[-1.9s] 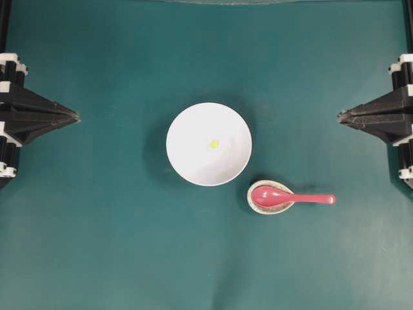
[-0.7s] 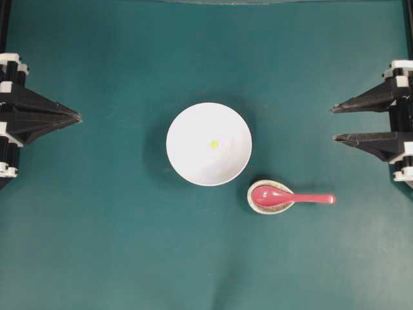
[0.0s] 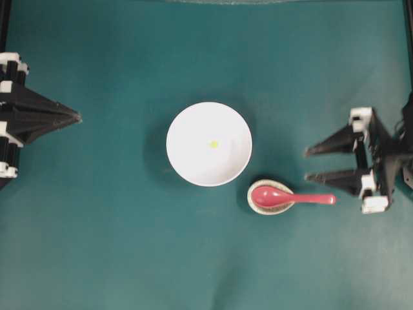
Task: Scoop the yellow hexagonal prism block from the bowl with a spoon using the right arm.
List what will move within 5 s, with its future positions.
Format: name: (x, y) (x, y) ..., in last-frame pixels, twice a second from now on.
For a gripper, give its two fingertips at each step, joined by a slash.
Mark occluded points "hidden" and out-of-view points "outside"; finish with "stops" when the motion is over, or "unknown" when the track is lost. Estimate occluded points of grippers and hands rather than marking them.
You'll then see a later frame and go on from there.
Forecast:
robot's right gripper: (315, 184)/(310, 144) (308, 210)/(305, 173) (306, 212)/(304, 177) (307, 216)/(305, 180) (308, 217)/(305, 181) (307, 214)/(305, 184) (307, 212)/(305, 187) (306, 214)/(304, 190) (306, 213)/(305, 185) (309, 212)/(307, 182) (310, 211)/(308, 181)

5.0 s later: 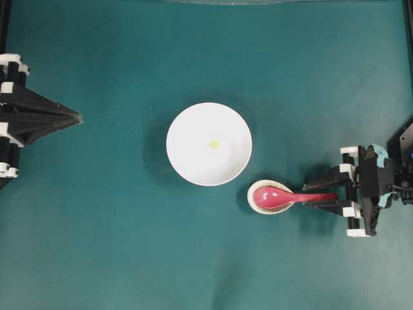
red spoon: (289, 198) (289, 198) (289, 198) (289, 198) (289, 198) (289, 197) (289, 197) (287, 197) (280, 182) (271, 159) (261, 139)
robot's right gripper: (310, 211)/(308, 181) (310, 212)/(307, 181) (308, 213)/(305, 183) (308, 214)/(306, 183) (306, 210)/(304, 180) (306, 212)/(304, 182) (306, 210)/(304, 184) (305, 209)/(303, 186) (301, 197)/(299, 173) (292, 172)/(290, 147) (282, 145)/(282, 121)

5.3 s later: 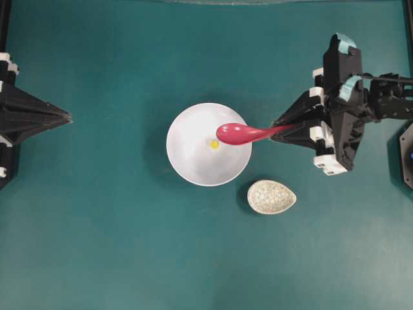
red spoon: (256, 133) (243, 148) (240, 148) (239, 145) (239, 144) (241, 146) (240, 145) (235, 143) (230, 140) (224, 138) (215, 139)
yellow hexagonal block: (214, 144) (214, 144) (214, 144) (214, 144) (214, 144) (214, 144) (214, 144) (211, 144) (206, 144) (200, 145) (194, 144)
robot's right gripper: (276, 143)/(276, 119) (265, 158)/(265, 135) (255, 157)/(255, 135) (258, 150)/(260, 128) (259, 150)/(260, 128) (259, 152)/(261, 130) (260, 153)/(262, 131) (255, 151)/(257, 130) (244, 145)/(247, 124) (244, 149)/(246, 128) (236, 152)/(239, 130)

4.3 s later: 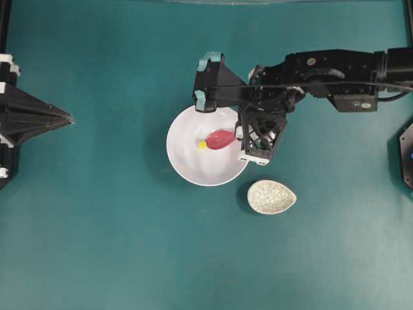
red spoon: (227, 138) (218, 139) (210, 140) (203, 141) (208, 140) (212, 136) (218, 130) (223, 124) (225, 121) stops
yellow hexagonal block: (203, 145) (196, 144) (190, 144) (185, 143) (188, 141) (193, 138) (200, 131) (208, 125) (211, 123) stops
robot's right gripper: (244, 146)/(247, 125) (242, 152)/(244, 131) (224, 148)/(226, 127) (216, 147)/(219, 125) (225, 151)/(228, 130) (233, 148)/(235, 125) (242, 141)/(244, 117) (248, 135)/(250, 109) stops

